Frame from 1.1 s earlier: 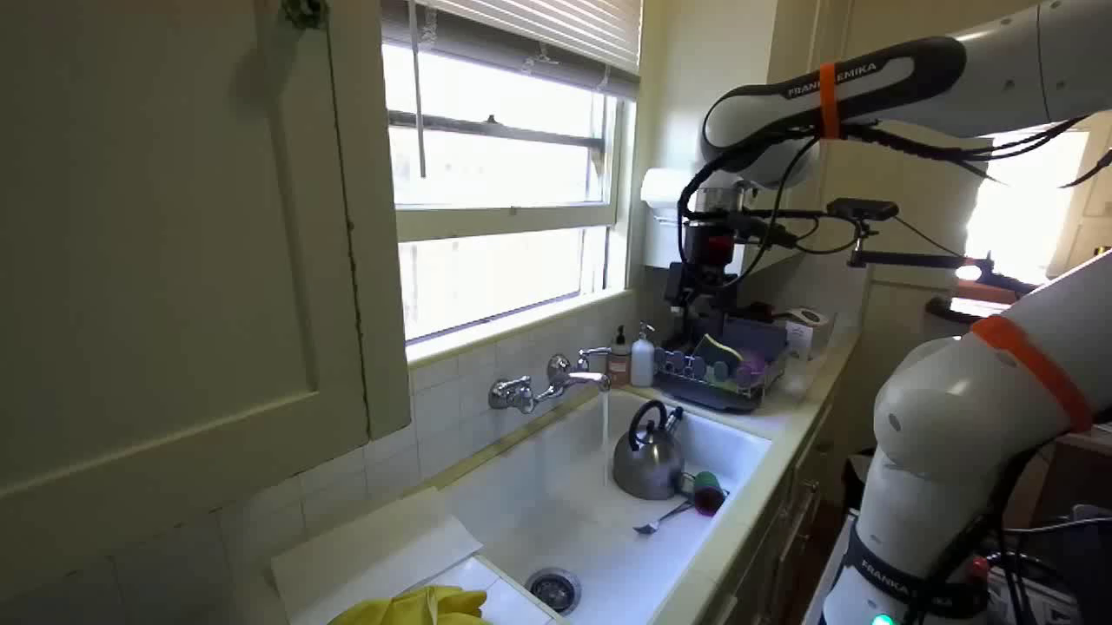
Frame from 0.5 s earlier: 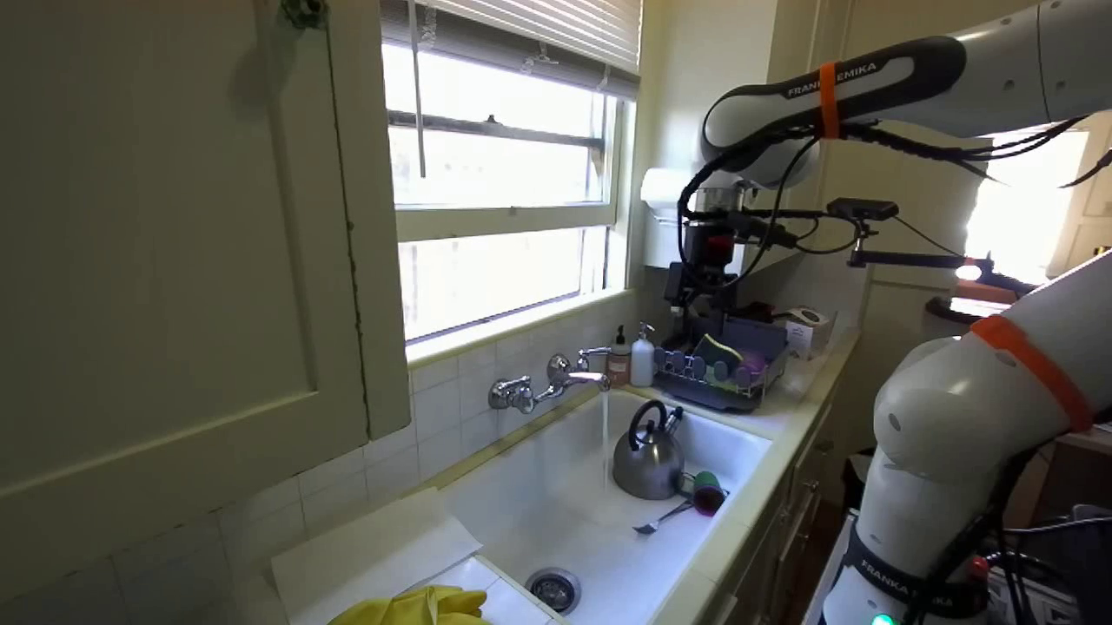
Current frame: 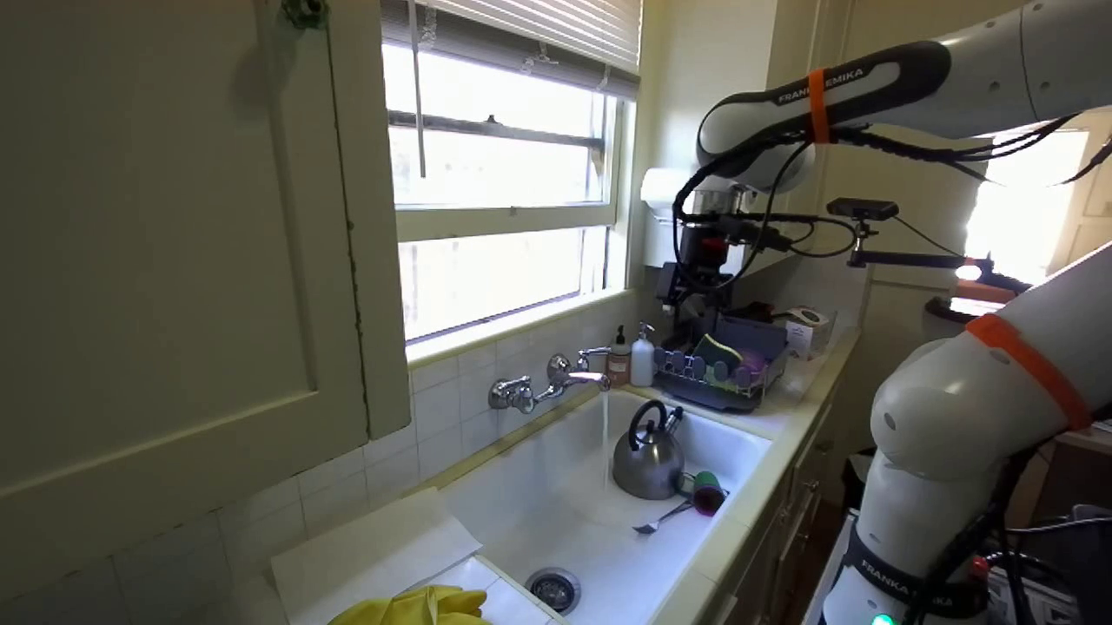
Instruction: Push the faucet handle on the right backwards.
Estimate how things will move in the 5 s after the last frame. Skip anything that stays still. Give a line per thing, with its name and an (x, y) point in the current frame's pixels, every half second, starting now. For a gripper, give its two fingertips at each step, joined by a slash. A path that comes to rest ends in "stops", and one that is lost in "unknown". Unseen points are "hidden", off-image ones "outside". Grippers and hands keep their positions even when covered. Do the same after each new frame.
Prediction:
gripper: (708, 334)/(674, 332) (664, 334)/(628, 332) (643, 341)/(607, 339) (642, 344)/(605, 342) (639, 347)/(602, 344) (631, 357)/(595, 355) (633, 359)/(599, 358) stops

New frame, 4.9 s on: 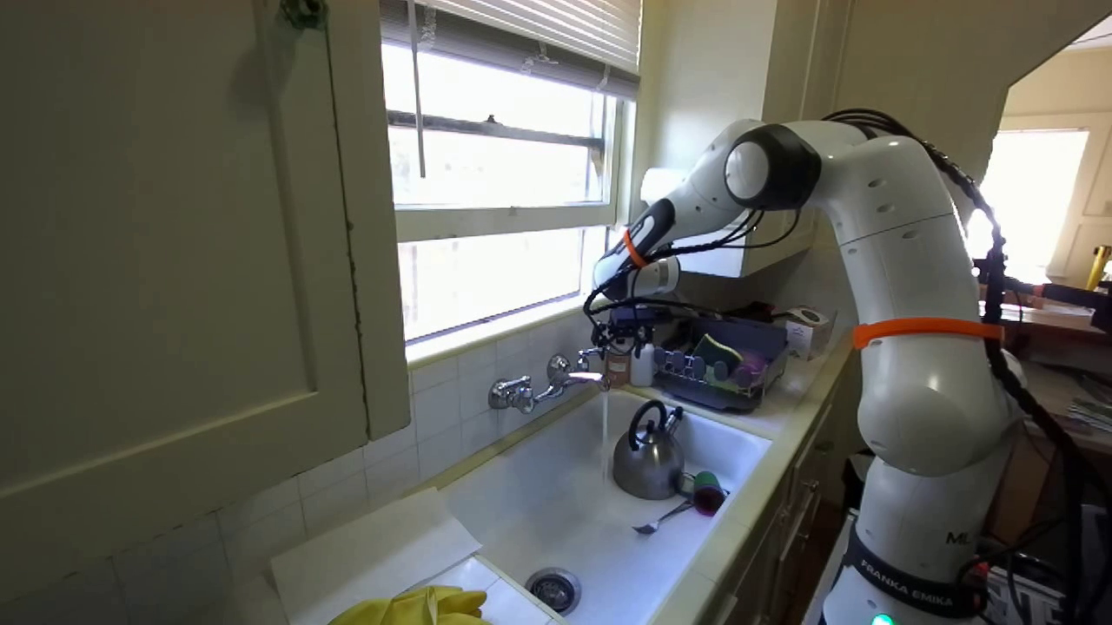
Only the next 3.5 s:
gripper: (636, 357)/(604, 359) (631, 353)/(600, 356) (628, 353)/(598, 357) (628, 352)/(598, 357) (633, 345)/(603, 350) (634, 340)/(606, 345) stops

